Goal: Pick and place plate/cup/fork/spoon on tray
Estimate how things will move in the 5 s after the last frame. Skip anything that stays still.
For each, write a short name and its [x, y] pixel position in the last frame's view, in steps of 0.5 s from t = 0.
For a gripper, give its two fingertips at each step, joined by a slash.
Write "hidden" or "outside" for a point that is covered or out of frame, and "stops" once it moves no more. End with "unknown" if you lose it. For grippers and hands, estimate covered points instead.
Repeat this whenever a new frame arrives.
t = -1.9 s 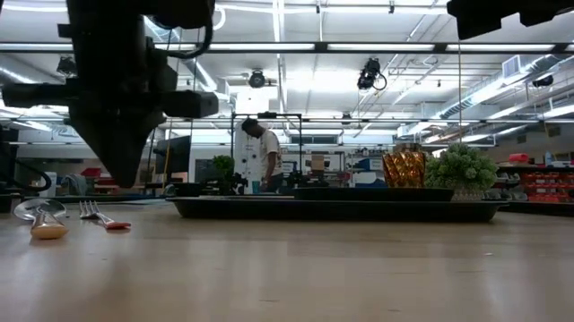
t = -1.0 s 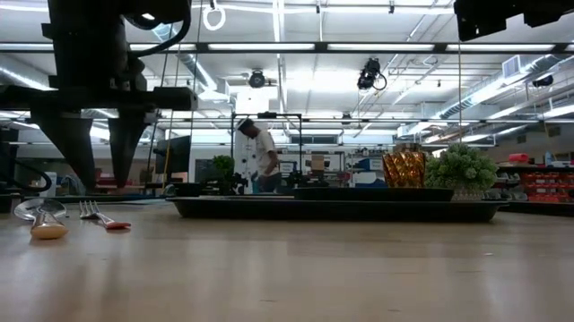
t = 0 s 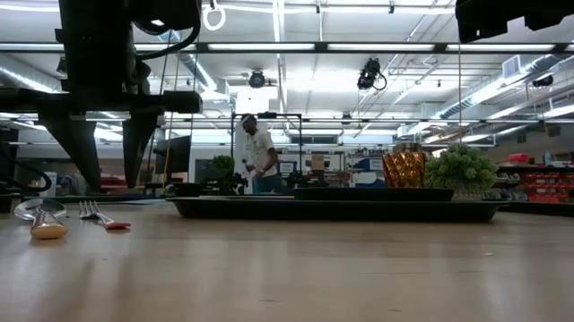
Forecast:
fork with red handle: [104, 216] [104, 216] [104, 216] [104, 217] [103, 219] [103, 220] [104, 218] [114, 192] [170, 152] [250, 157] [274, 191]
spoon with wooden handle: [43, 219] [43, 219] [43, 219] [43, 219] [43, 219] [43, 219] [34, 216] stops
robot's left gripper: [98, 189]/[130, 188] [85, 206]/[117, 207] [79, 205]/[112, 207] [87, 209]/[119, 211] [90, 224]/[115, 225] [99, 226]/[114, 226] [110, 226]/[112, 226] [117, 200]/[119, 200] [165, 149]/[167, 149] [260, 154]/[262, 153] [276, 192]/[278, 192]
robot's right gripper: [488, 5]/[458, 18] outside/[463, 13] outside/[464, 12] outside/[467, 10] outside/[469, 7] outside/[473, 2] outside/[483, 0] outside stops

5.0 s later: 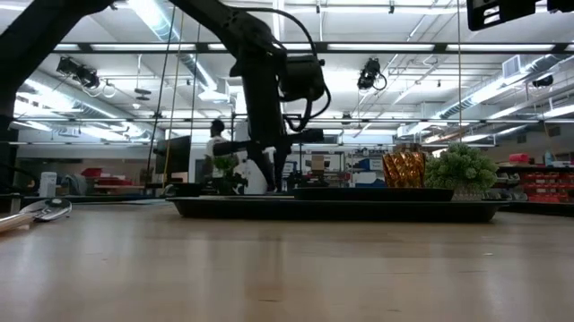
spoon with wooden handle: [31, 216] [31, 216] [31, 216] [31, 216] [31, 216] [31, 216] [33, 216] [45, 216] [55, 201] [133, 187] [210, 172]
robot's left gripper: [276, 192]/[278, 192] [269, 201]/[280, 200] [228, 156]/[243, 157] [138, 167]/[141, 168] [82, 196]/[82, 196] outside/[20, 202] outside/[35, 231] [8, 231]/[24, 231] [50, 207]/[64, 206] [134, 182]/[144, 181] [218, 167]/[225, 165]

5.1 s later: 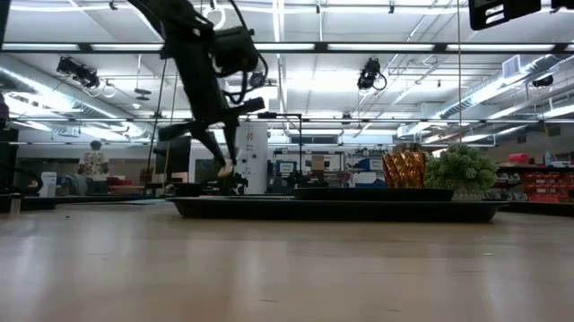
spoon with wooden handle: [226, 169] [233, 191] [239, 201] stops
robot's left gripper: [227, 168]/[233, 165] [232, 205]/[239, 204] [230, 204]/[247, 202] [259, 156]/[269, 155] [298, 46]/[303, 34] outside [195, 19]/[188, 9] [161, 2]/outside outside [126, 1]/outside [91, 9]/[83, 5]
robot's right gripper: outside outside outside outside/[437, 4] [446, 20]/[436, 30] [437, 59]/[434, 67] [439, 60]/[439, 64] stops

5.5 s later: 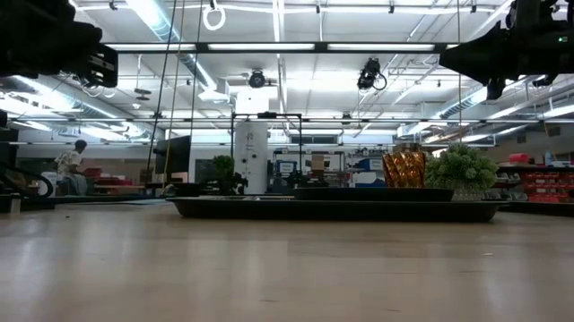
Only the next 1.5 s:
robot's left gripper: [99, 33]/[92, 30] [109, 47]/[103, 45] stops

